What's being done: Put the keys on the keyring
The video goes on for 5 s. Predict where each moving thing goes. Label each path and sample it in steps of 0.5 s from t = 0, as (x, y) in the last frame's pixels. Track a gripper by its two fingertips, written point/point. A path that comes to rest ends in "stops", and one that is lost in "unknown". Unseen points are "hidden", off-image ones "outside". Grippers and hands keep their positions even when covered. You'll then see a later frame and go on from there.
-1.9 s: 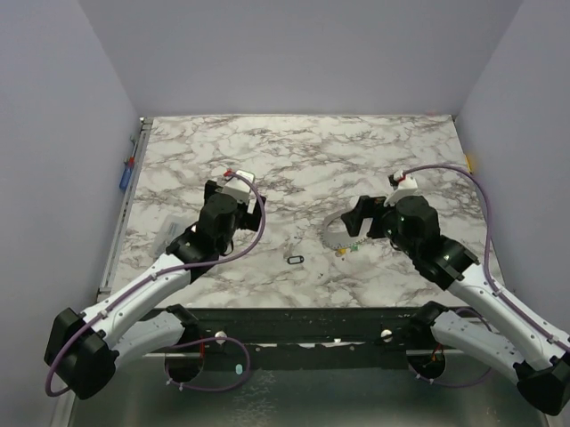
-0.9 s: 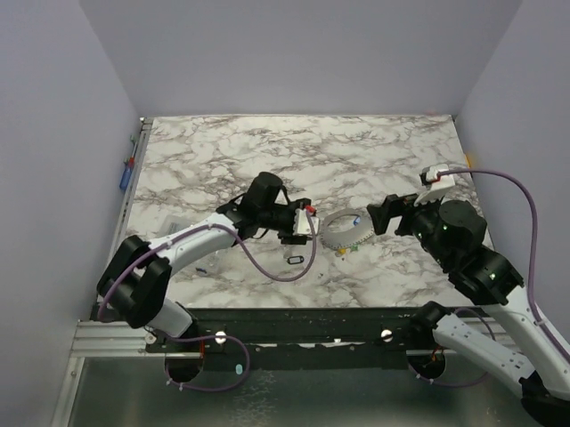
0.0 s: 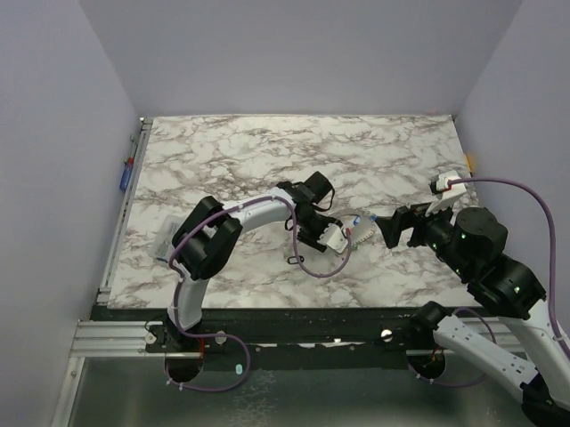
large metal keyring with tagged keys: (347, 230) (347, 230) (347, 230) (348, 230) (348, 230) (350, 228) (346, 230) (339, 238) (334, 245) stops
robot's left gripper: (328, 236)/(320, 248) (329, 235)/(321, 245) (329, 238)/(323, 245) (327, 240)/(326, 242) (326, 241)/(326, 241) (329, 243)/(329, 243) (337, 228)/(337, 228) (348, 213)/(348, 213) (340, 216)/(340, 216) (339, 221)/(339, 221) (340, 220)/(340, 220)
robot's right gripper: (378, 216)/(411, 205) (376, 218)/(409, 206) (376, 218)/(409, 206) (376, 219)/(409, 207) (376, 219)/(409, 207) (379, 219)/(412, 206) (388, 214)/(422, 198) (379, 240)/(400, 210) (356, 248)/(366, 226) (344, 239)/(351, 221) (342, 230)/(345, 220)

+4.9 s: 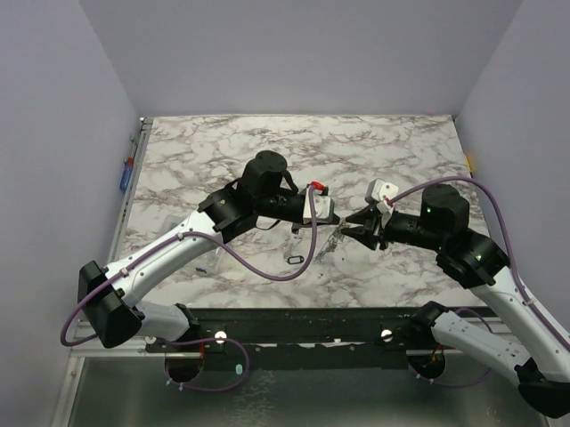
large metal keyring with tagged keys: (330, 245) (335, 251) (338, 249) (333, 249) (335, 247) (341, 251) (344, 252) (348, 252) (350, 249) (353, 255) (355, 258)
robot's left gripper: (340, 221)/(340, 221) (341, 222)/(341, 222) (342, 223)/(342, 223) (342, 222)/(342, 222) (342, 221)/(342, 221) (344, 206)/(342, 235) (320, 200)/(324, 234) (292, 212)/(310, 241) (287, 219)/(307, 236) (277, 230)/(299, 238) (273, 242)/(295, 242)
robot's right gripper: (342, 230)/(345, 220) (341, 228)/(343, 221) (342, 226)/(343, 221) (342, 223)/(343, 221) (343, 221)/(343, 221) (347, 222)/(347, 222) (353, 228)/(353, 228) (359, 225)/(359, 225) (361, 227)/(361, 227) (363, 235)/(363, 235) (366, 239)/(366, 239)

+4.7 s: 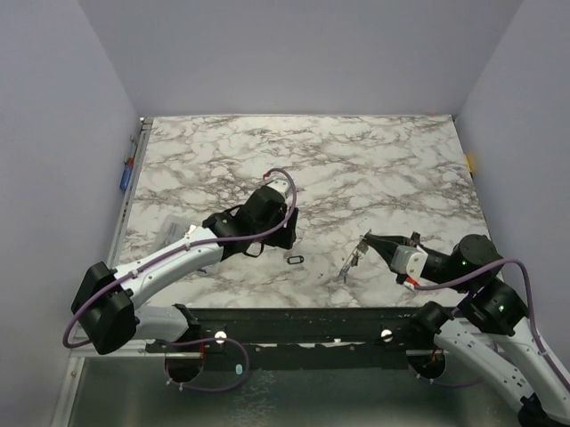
large metal keyring with tagged keys: (354, 256) (355, 259) (355, 262) (357, 262) (356, 262) (357, 261) (359, 260) (358, 260) (354, 259) (348, 257) (343, 256)
key with black tag: (294, 255) (294, 255) (294, 255) (294, 255) (294, 255) (294, 255) (295, 255) (293, 253) hidden hidden (302, 210)
robot's left gripper: (274, 231)/(295, 237) (273, 242)/(295, 239) (262, 255)/(285, 243) (277, 256)/(291, 248) (281, 259)/(291, 253) (282, 259)/(287, 256) (285, 257)/(285, 257) (285, 251)/(285, 251) (280, 235)/(280, 235) (285, 213)/(285, 213) (295, 200)/(295, 200)

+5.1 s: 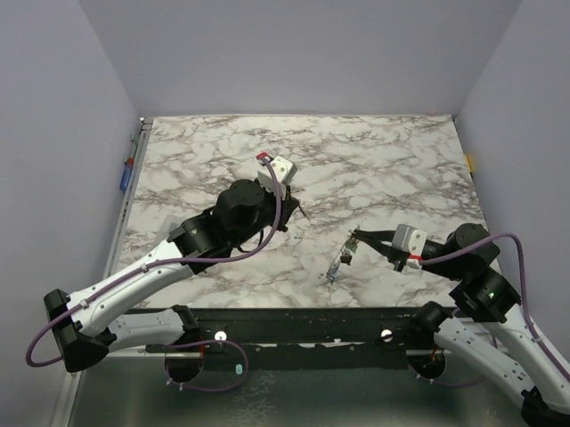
large metal keyring with tagged keys: (342, 255) (340, 256) (334, 263) (329, 266) (329, 269) (324, 266) stops
key with black tag: (302, 210) (300, 226) (310, 230) (318, 230) (321, 235) (322, 243) (323, 248) (323, 249) stops
robot's left gripper: (297, 200)/(297, 200) (298, 217)/(298, 217) (313, 219)/(313, 219) (320, 223)/(320, 223) (324, 228)/(324, 228) (325, 237)/(325, 237) (325, 242)/(325, 242) (326, 244)/(326, 244) (327, 245)/(327, 245) stops
robot's right gripper: (353, 232)/(353, 232) (349, 230)/(349, 230) (342, 237)/(342, 237) (339, 245)/(339, 245) (336, 248)/(336, 248) (332, 248)/(332, 248) stops

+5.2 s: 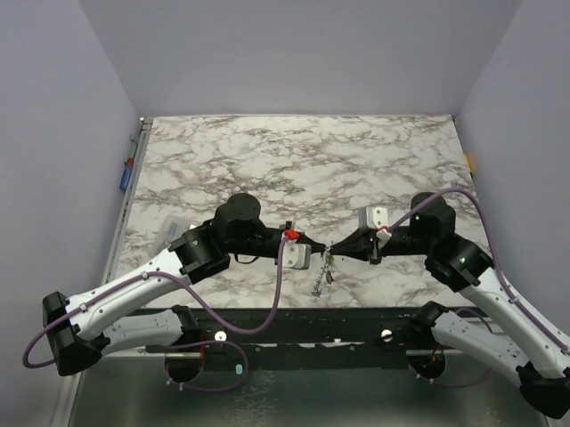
robot's left gripper: (326, 249)/(326, 249) (325, 249)/(325, 249) (321, 250)/(321, 250) (317, 243)/(317, 252) (316, 239)/(316, 255) (322, 235)/(323, 248) (327, 233)/(327, 244) (328, 235)/(328, 244) (329, 239)/(330, 245) stops
robot's right gripper: (330, 249)/(330, 249) (331, 249)/(331, 249) (331, 248)/(331, 248) (331, 247)/(331, 247) (333, 247)/(333, 247) (333, 245)/(333, 245) (331, 242)/(331, 242) (331, 240)/(331, 240) stops

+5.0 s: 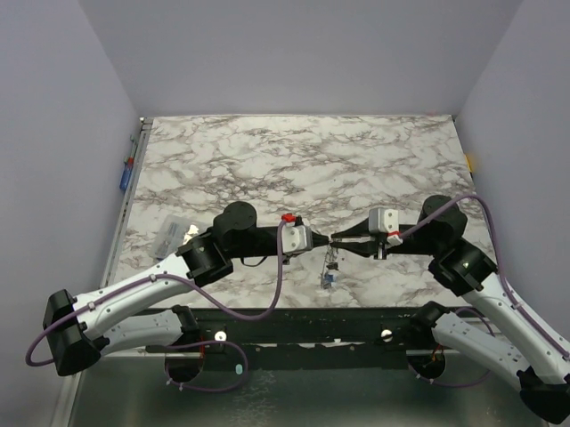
large metal keyring with tagged keys: (330, 262) (325, 258) (327, 259) (328, 260) (328, 259) (329, 256) (329, 252) (330, 246) stops
key with black tag: (331, 254) (328, 249) (331, 249) (333, 250) (335, 250) (334, 247) (331, 240) (328, 229) stops
robot's left gripper: (329, 240)/(329, 240) (327, 237)/(327, 237) (329, 235)/(329, 235) (330, 235)/(330, 235) (330, 236)/(330, 236) (329, 237)/(329, 237) (322, 220)/(326, 239) (325, 220)/(329, 236) (328, 219)/(331, 231) (329, 223)/(330, 228) (331, 225)/(331, 225)
robot's right gripper: (331, 244)/(331, 237) (339, 242)/(340, 228) (336, 242)/(337, 227) (334, 236)/(335, 227) (331, 235)/(331, 229) (330, 234)/(330, 234) (333, 228)/(333, 228) (337, 222)/(337, 222) stops

